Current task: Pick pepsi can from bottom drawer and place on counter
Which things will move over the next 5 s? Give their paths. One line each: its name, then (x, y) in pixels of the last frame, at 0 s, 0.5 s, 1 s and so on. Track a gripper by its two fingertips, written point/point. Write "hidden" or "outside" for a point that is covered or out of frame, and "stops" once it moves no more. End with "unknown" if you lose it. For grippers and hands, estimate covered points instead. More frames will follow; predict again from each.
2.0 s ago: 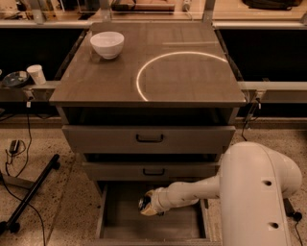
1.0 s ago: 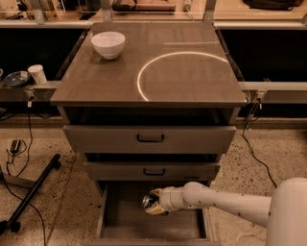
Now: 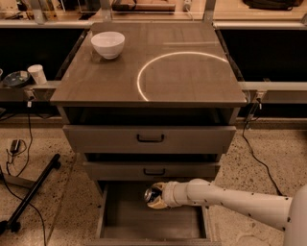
blue pepsi can: (156, 197) (157, 197) (157, 194) (158, 187) (159, 177) (160, 182) (161, 186) (164, 175) (165, 166) (165, 160) (164, 151)
robot gripper with yellow fingers: (152, 186)/(148, 205) (152, 185)/(148, 204) (153, 183)/(148, 202) (153, 175)/(149, 196) (153, 165)/(149, 186) (155, 169)/(150, 191) (156, 174)/(152, 197) (158, 162)/(153, 186) (159, 154)/(154, 178) (159, 147)/(155, 171) (157, 137)/(154, 162)

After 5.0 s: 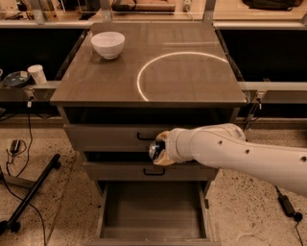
blue pepsi can: (164, 151) (163, 152) (163, 157) (162, 158) (163, 151) (162, 147) (162, 138) (161, 126) (161, 114) (162, 108) (163, 101)
robot gripper with yellow fingers: (157, 137)/(154, 162) (156, 139)/(153, 164) (156, 143)/(153, 169) (156, 143)/(152, 170) (156, 136)/(153, 163) (155, 132)/(152, 160) (153, 123)/(151, 152) (151, 111)/(150, 141) (150, 98)/(150, 129) (151, 92)/(151, 123) (151, 85)/(152, 117)

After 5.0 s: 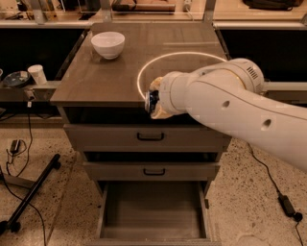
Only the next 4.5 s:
blue pepsi can: (163, 101) (164, 87) (166, 86) (165, 83) (164, 79) (164, 78) (165, 80) (165, 75) (163, 65) (163, 61)
robot gripper with yellow fingers: (151, 85)/(152, 117) (153, 71)/(154, 103) (154, 70)/(154, 102) (155, 67)/(155, 98) (155, 64)/(156, 94) (156, 62)/(156, 93) (155, 65)/(155, 95) (158, 53)/(155, 98) (160, 39)/(155, 101) (161, 39)/(155, 101)

